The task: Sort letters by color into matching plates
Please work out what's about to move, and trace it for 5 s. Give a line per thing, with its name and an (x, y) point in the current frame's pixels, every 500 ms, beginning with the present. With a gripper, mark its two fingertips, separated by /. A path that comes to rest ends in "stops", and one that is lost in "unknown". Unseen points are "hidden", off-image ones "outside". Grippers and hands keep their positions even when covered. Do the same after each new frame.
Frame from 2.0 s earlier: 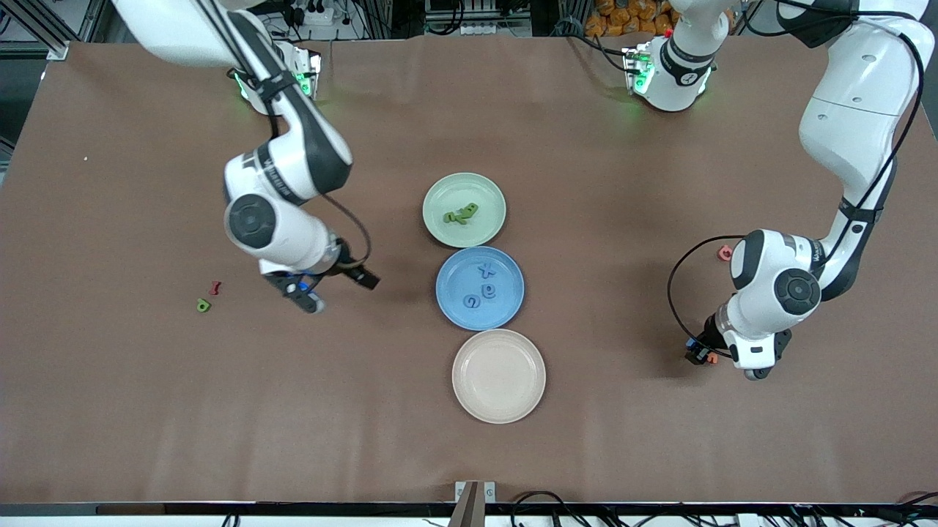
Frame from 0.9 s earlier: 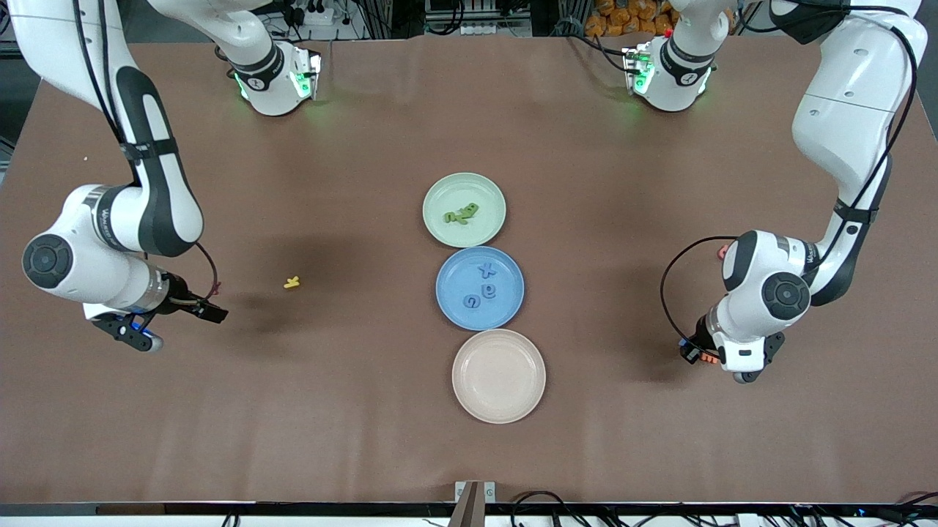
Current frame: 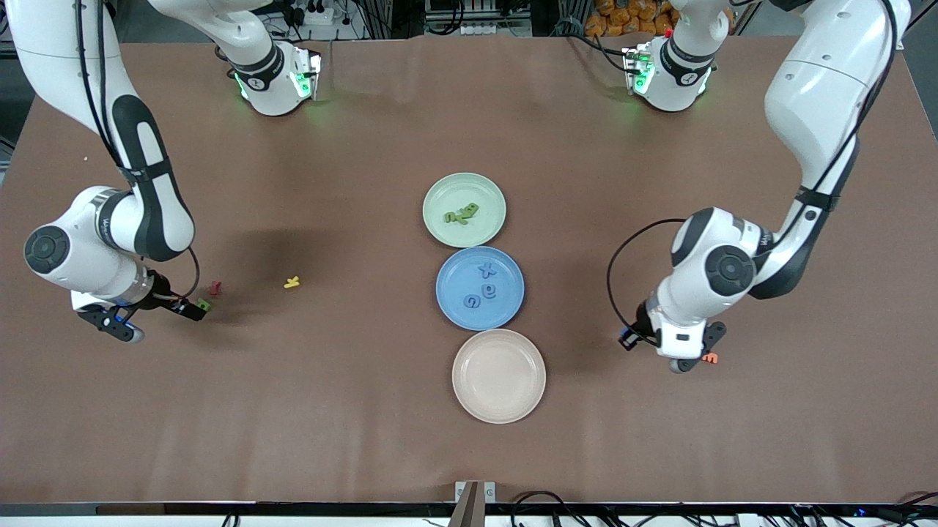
blue letter E: (626, 335) (537, 308) hidden hidden (448, 296) stops
robot's left gripper: (624, 341)/(632, 333) (540, 315)/(549, 308) (478, 294)/(487, 289) (460, 292)/(478, 284) (470, 308)/(506, 294) (543, 319)/(585, 310) (576, 305)/(616, 295) (582, 290)/(622, 285) (626, 293)/(673, 291) (701, 297)/(754, 296) (749, 290)/(804, 284)
robot's right gripper: (171, 298)/(201, 315) (178, 297)/(205, 312) (185, 295)/(208, 310) (190, 296)/(210, 310) (194, 301)/(208, 311) (204, 304)/(214, 310) (210, 316)/(222, 322) (256, 320)/(268, 327) (331, 304)/(342, 312) (399, 279)/(411, 286) (451, 235)/(464, 241)

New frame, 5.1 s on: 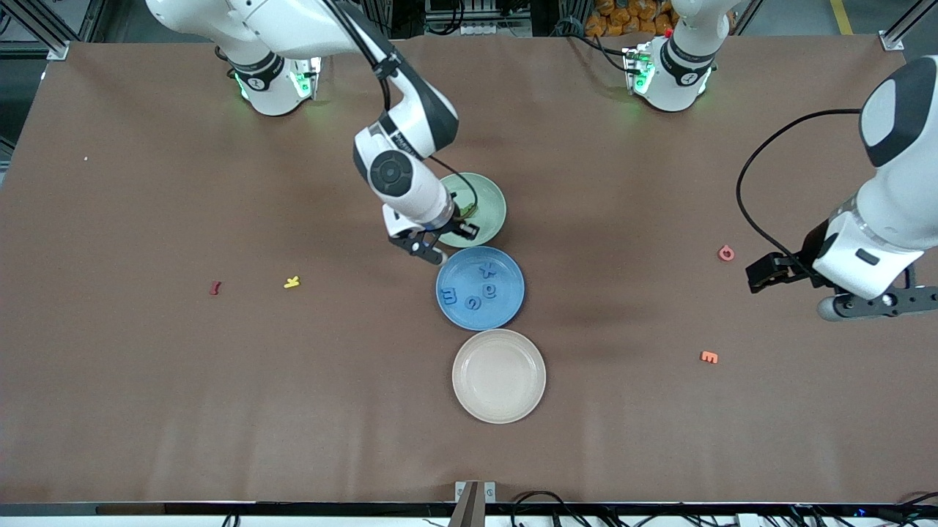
small green letter: hidden (469, 209) (462, 216) (456, 224) stops
robot's left gripper: (754, 289)/(810, 282) (760, 264)/(820, 260) (751, 211)/(808, 211) (767, 200)/(826, 199) (777, 207)/(838, 206) stops
robot's right gripper: (455, 228)/(468, 234) (467, 197)/(479, 202) (457, 200)/(469, 205) (452, 209)/(464, 214) (446, 207)/(470, 220) (439, 209)/(471, 226) (395, 210)/(431, 229) (334, 199)/(377, 215) (269, 187)/(321, 198) (170, 205)/(228, 206) (98, 211)/(161, 206)

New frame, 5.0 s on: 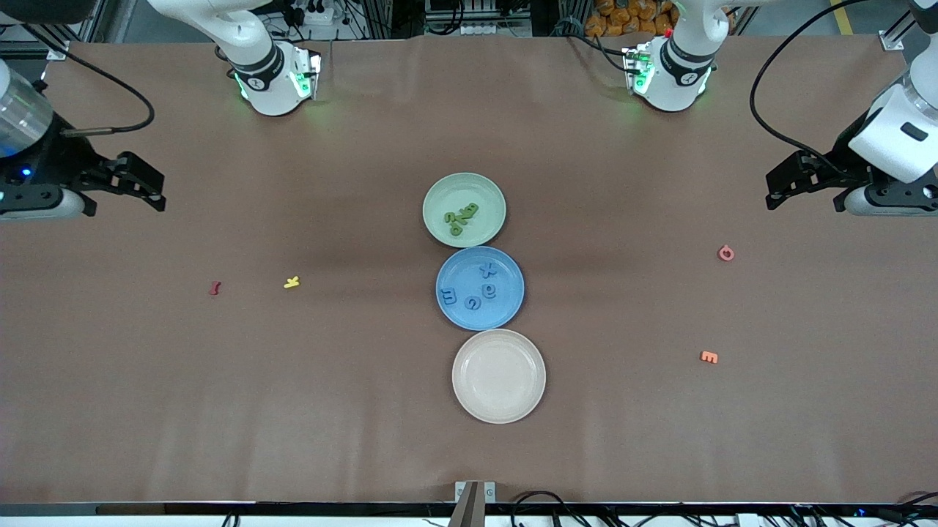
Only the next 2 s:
robot's right gripper: (100, 211)/(163, 206) (90, 210)/(151, 205) (110, 210)/(167, 203) (99, 209)/(158, 201) (93, 198)/(155, 188)

